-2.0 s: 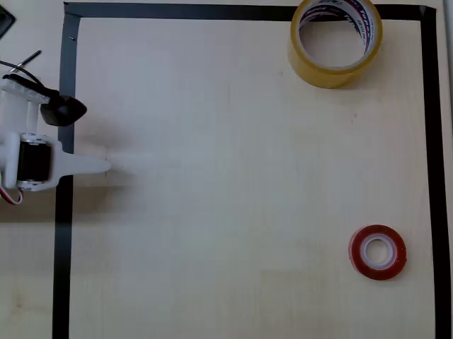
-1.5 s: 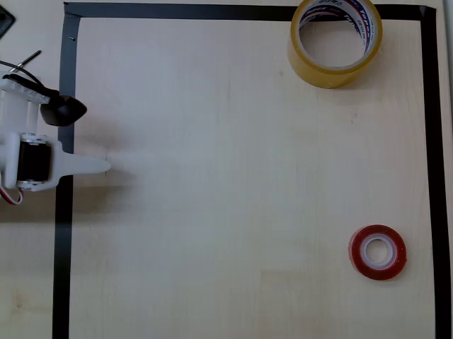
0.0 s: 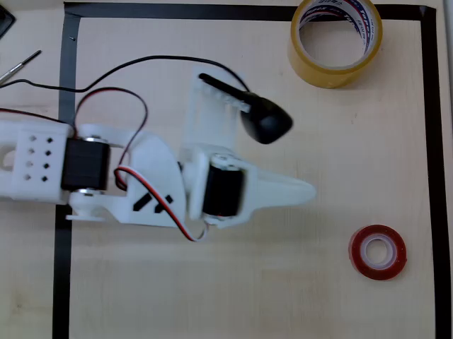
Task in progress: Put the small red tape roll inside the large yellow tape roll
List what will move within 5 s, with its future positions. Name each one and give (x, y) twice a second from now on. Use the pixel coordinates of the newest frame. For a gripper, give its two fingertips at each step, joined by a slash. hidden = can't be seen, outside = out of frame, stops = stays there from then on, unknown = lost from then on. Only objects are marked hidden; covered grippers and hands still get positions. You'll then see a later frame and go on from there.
small red tape roll: (377, 252) (377, 252) (377, 252) (377, 252) (377, 252) (377, 252) (377, 252) (377, 252) (377, 252) (375, 248) (346, 240)
gripper: (317, 190)/(317, 190) (339, 207)/(339, 207) (358, 222)/(358, 222) (373, 230)/(373, 230) (373, 237)/(373, 237) (350, 235)/(350, 235) (323, 236)/(323, 236) (390, 254)/(390, 254) (376, 248)/(377, 249) (357, 243)/(357, 243) (335, 238)/(335, 238)

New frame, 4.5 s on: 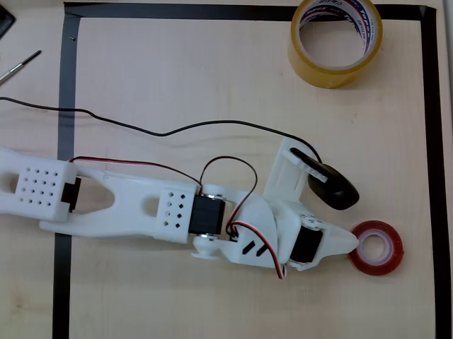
small red tape roll: (375, 248) (346, 240) (317, 232) (313, 256) (314, 248) (314, 252) (314, 253) (313, 253) (306, 248) (293, 193) (295, 60)
gripper: (357, 243)/(357, 243) (335, 238)/(335, 238) (287, 226)/(287, 226) (251, 214)/(251, 214) (274, 294)/(311, 306) (309, 256)/(369, 263) (302, 241)/(358, 247) (305, 250)/(345, 255) (309, 255)/(319, 257) (297, 184)/(308, 183) outside

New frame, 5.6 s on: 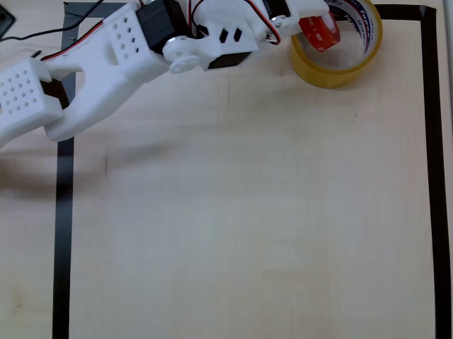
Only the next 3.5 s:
small red tape roll: (318, 25) (322, 25) (323, 38) (333, 43) stops
gripper: (316, 19)/(324, 12) (314, 22)/(328, 10) (308, 35)/(336, 13) (309, 43)/(330, 28) outside (204, 108)/(204, 108) (170, 163)/(170, 163) (117, 176)/(117, 176)

